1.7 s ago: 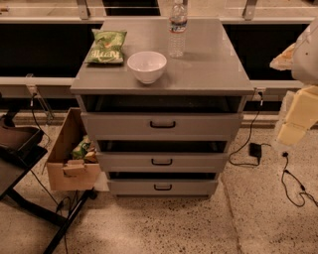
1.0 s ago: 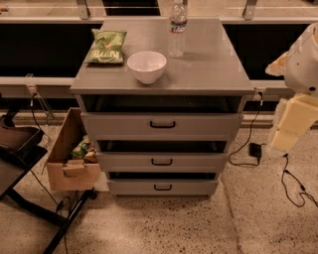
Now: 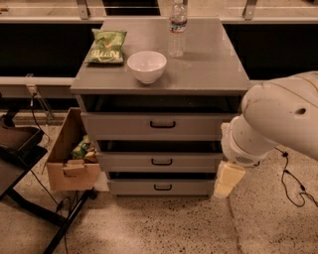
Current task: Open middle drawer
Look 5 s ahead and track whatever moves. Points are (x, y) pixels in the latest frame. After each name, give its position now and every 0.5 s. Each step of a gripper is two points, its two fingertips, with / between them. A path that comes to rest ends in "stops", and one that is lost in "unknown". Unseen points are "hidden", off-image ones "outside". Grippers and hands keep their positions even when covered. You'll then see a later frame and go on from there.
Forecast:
robot gripper: (220, 195)/(223, 128) (214, 196)/(217, 130) (210, 196)/(212, 134) (207, 195)/(206, 137) (205, 191)/(199, 135) (207, 190)/(200, 140) (205, 194)/(197, 146) (201, 197)/(192, 150) (196, 196)/(188, 152) (192, 192)/(185, 151) (191, 189)/(186, 150)

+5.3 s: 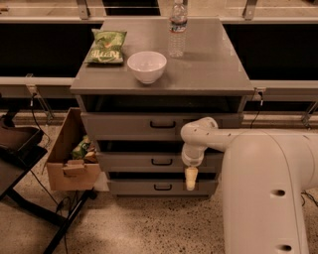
gray drawer with black handle: (162, 157) (162, 158) (162, 160) (162, 164) (162, 164) (162, 158) (162, 158) (162, 162) (162, 167) stops
robot gripper: (190, 189)/(185, 150) (188, 182)/(187, 155) (188, 172)/(188, 161) (188, 176)/(188, 164) (189, 182)/(188, 159) (190, 189)/(187, 152) (189, 186)/(187, 154) (191, 181)/(191, 163) (192, 180)/(191, 171) (195, 182)/(195, 173) (195, 183)/(195, 174)

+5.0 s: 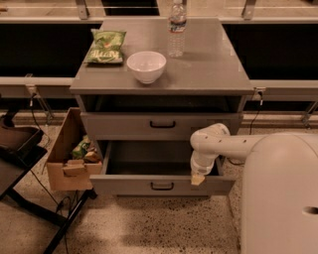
gray drawer with black handle: (162, 169) (162, 169) (162, 170) (162, 170) (162, 170) (162, 171) (162, 172) (162, 178) (162, 185) stops
robot gripper: (195, 183)/(195, 174) (196, 184)/(196, 176) (198, 186)/(197, 177) (198, 190)/(198, 174) (200, 202)/(198, 166) (199, 206)/(199, 170) (200, 218)/(203, 182) (201, 218)/(203, 194) (205, 220)/(205, 207) (203, 237)/(204, 196) (203, 238)/(205, 196)

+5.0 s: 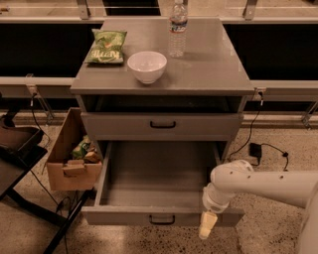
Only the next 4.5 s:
gray drawer with black handle: (162, 185) (162, 187) (162, 189) (162, 192) stops
robot gripper: (203, 238)/(205, 196) (201, 237)/(204, 207) (201, 237)/(204, 215) (202, 238)/(204, 221) (203, 239)/(204, 223) (202, 239)/(205, 222) (201, 247)/(205, 218) (208, 248)/(211, 203) (224, 228)/(226, 181) (241, 209)/(241, 159)

